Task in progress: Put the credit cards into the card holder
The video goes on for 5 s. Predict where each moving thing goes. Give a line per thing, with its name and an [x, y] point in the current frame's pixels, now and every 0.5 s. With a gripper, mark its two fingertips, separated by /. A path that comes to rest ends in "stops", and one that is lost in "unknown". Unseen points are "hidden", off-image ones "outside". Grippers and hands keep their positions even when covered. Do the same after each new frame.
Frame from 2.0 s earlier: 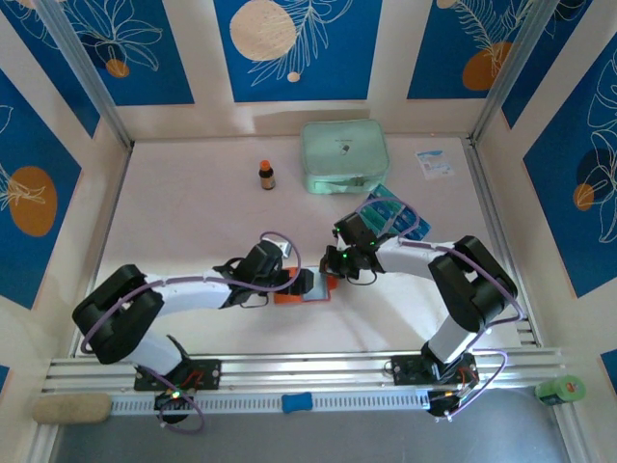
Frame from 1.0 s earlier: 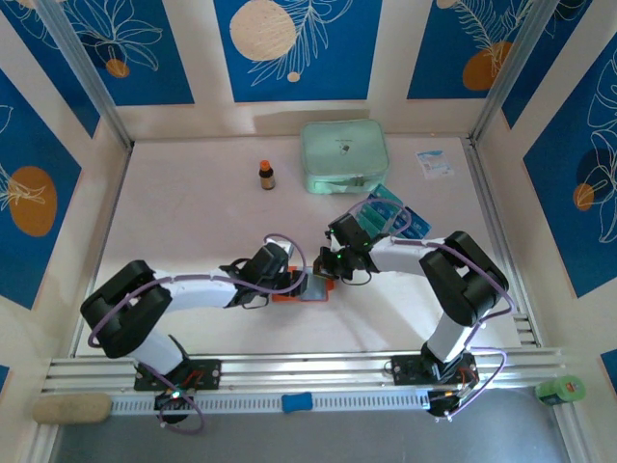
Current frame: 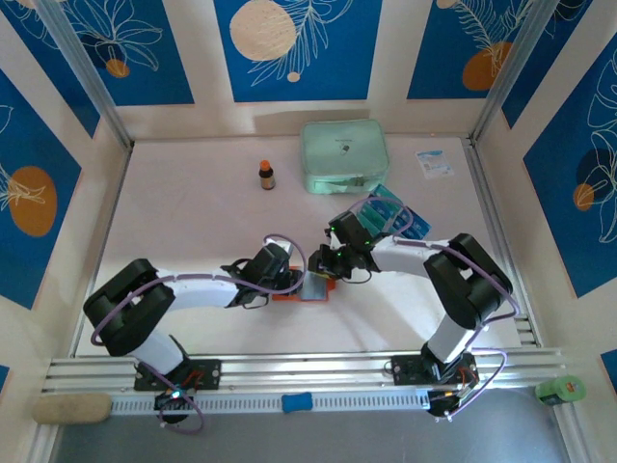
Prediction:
robot's left gripper: [281, 276]/[298, 279] [278, 276]/[301, 280] [259, 262]/[291, 266] [241, 264]/[274, 266] [242, 277]/[274, 280] [244, 283]/[276, 286] [243, 282]/[275, 285] [242, 282]/[275, 285] [242, 281]/[275, 285] [245, 275]/[277, 278] [242, 281]/[275, 284]
robot's right gripper: [311, 269]/[318, 271] [307, 269]/[313, 272] [293, 262]/[306, 269] [274, 262]/[290, 270] [272, 258]/[287, 268] [273, 255]/[288, 265] [318, 226]/[333, 236] [330, 249]/[333, 250] [292, 279]/[292, 279] stops

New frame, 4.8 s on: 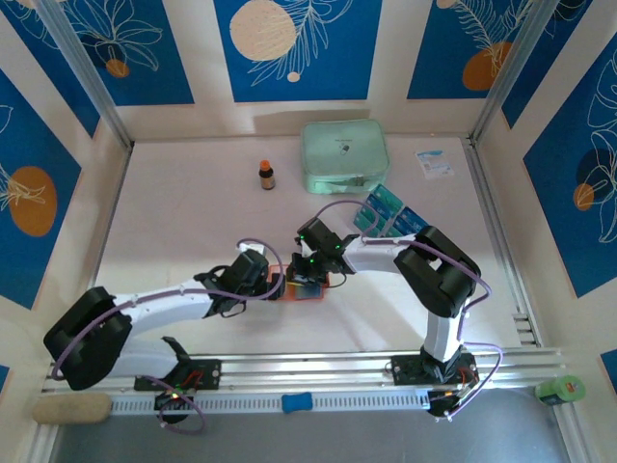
blue credit card: hidden hidden [390, 254] [390, 254] [390, 253] [389, 253] [388, 253] [386, 253] [381, 251] [374, 247] [337, 243]
robot's right gripper: [290, 279]/[290, 279] [300, 258]/[300, 259] [358, 228]/[374, 229] [376, 243]/[390, 241] [384, 246]/[397, 243] [383, 249]/[393, 246] [384, 245]/[395, 242] [385, 249]/[394, 246] [384, 246]/[386, 246] [378, 244]/[378, 244] [346, 241]/[346, 241]

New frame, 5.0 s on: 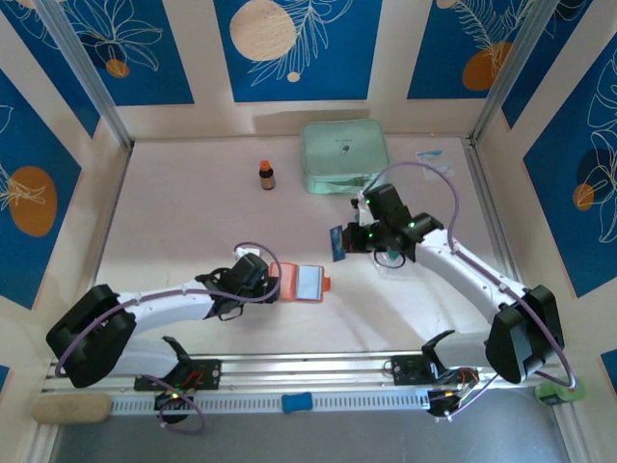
blue credit card: [337, 243] [304, 277] [303, 270] [302, 271] [301, 273] [301, 274] [300, 277] [299, 279] [299, 281] stops
robot's right gripper: [345, 242]/[345, 242] [310, 274]/[311, 274] [310, 268]/[311, 269] [309, 269]/[310, 269] [310, 273]/[311, 273] [308, 273]/[309, 273] [308, 275]/[308, 275] [307, 278]/[307, 278] [307, 281]/[307, 281] [306, 282]/[307, 282] [301, 282]/[301, 282]

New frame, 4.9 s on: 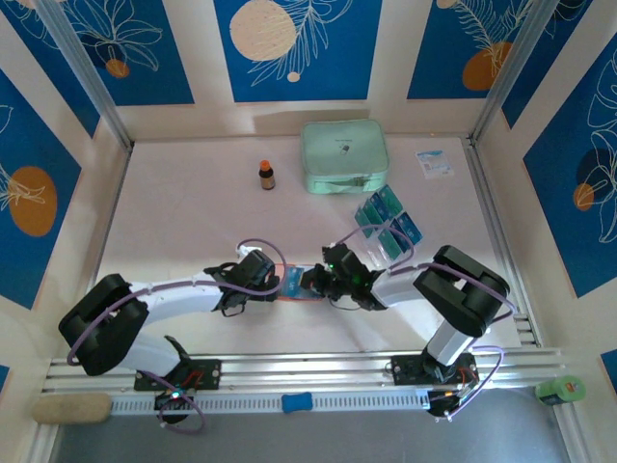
blue credit card: [295, 282] [292, 282] [289, 282] [284, 282] [281, 282] stops
robot's left gripper: [236, 281]/[269, 284] [235, 279]/[269, 282] [231, 280]/[265, 282] [230, 282]/[264, 284] [227, 277]/[261, 278] [224, 283]/[258, 284] [224, 285]/[257, 285] [224, 285]/[257, 285] [223, 284]/[257, 284] [223, 272]/[258, 271] [250, 261]/[283, 260]
robot's right gripper: [302, 282]/[302, 282] [295, 274]/[303, 277] [295, 271]/[298, 271] [290, 279]/[291, 279] [287, 277]/[287, 277] [291, 278]/[291, 278] [291, 283]/[291, 283] [288, 284]/[288, 284] [289, 281]/[290, 281] [297, 270]/[298, 270] [312, 261]/[312, 261]

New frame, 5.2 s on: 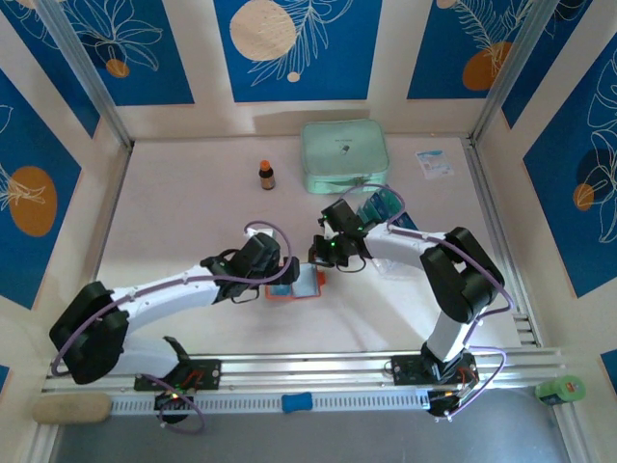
robot's left gripper: [259, 267]/[292, 267] [260, 273]/[292, 273] [258, 275]/[290, 276] [264, 264]/[297, 264] [267, 271]/[299, 271] [265, 277]/[297, 278] [264, 279]/[296, 279] [262, 279]/[294, 281] [262, 279]/[294, 281] [260, 278]/[292, 280] [257, 280]/[289, 283]
robot's right gripper: [312, 261]/[312, 261] [310, 267]/[310, 267] [312, 269]/[312, 269] [312, 265]/[313, 265] [315, 263]/[315, 263] [312, 263]/[312, 263] [310, 265]/[310, 265] [305, 272]/[305, 272] [304, 271]/[305, 271] [306, 266]/[306, 266] [303, 273]/[304, 273]

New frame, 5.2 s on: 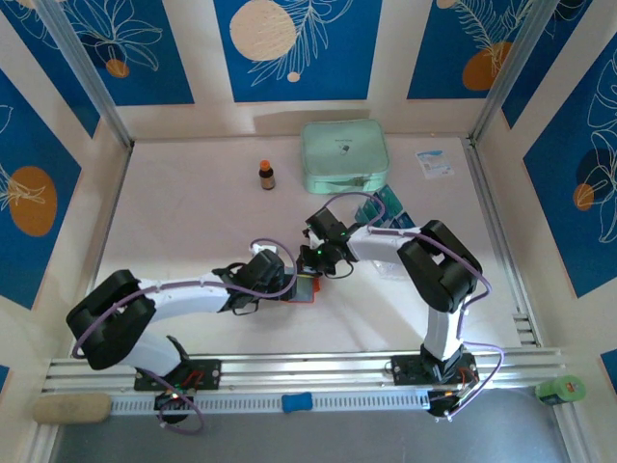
red card holder: [287, 286] [286, 285] [285, 285] [285, 284] [284, 284] [283, 283] [294, 277] [310, 270] stops
robot's left gripper: [257, 280]/[289, 284] [257, 280]/[285, 283] [257, 280]/[284, 283] [257, 280]/[284, 283] [257, 280]/[284, 283] [257, 280]/[287, 283] [258, 270]/[290, 272] [257, 270]/[290, 272] [255, 269]/[288, 271] [253, 275]/[285, 277] [250, 280]/[282, 283]
robot's right gripper: [299, 273]/[300, 273] [301, 271]/[301, 271] [300, 274]/[305, 275] [298, 275]/[305, 277] [295, 268]/[299, 270] [296, 268]/[296, 268] [308, 261]/[308, 261] [298, 255]/[305, 258] [282, 266]/[294, 271] [281, 264]/[294, 271] [282, 257]/[294, 264]

